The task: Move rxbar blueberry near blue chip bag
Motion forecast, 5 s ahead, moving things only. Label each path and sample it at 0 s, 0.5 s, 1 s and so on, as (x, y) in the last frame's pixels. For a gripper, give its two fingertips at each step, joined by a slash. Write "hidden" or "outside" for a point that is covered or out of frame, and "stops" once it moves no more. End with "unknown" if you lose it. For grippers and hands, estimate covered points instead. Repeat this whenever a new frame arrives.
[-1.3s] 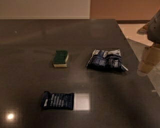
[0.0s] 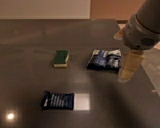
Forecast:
dark blue rxbar blueberry bar: (58, 101) (58, 101) (58, 101) (58, 101) (58, 101) (58, 101) (58, 101) (57, 99) (60, 98) (64, 96) (64, 96)
robot gripper: (123, 81)/(115, 37) (109, 94)/(98, 49) (98, 107)/(86, 59) (90, 118)/(79, 70) (80, 124)/(73, 79) (70, 121)/(66, 80) (62, 118)/(61, 80) (61, 108)/(60, 90) (64, 97)/(64, 90) (71, 87)/(70, 84) (82, 76)/(81, 74)

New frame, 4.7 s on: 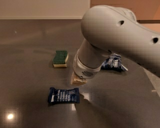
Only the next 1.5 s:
robot gripper: (74, 83)/(74, 81) (84, 73)/(84, 71) (90, 69)/(89, 67) (93, 68)/(92, 66)

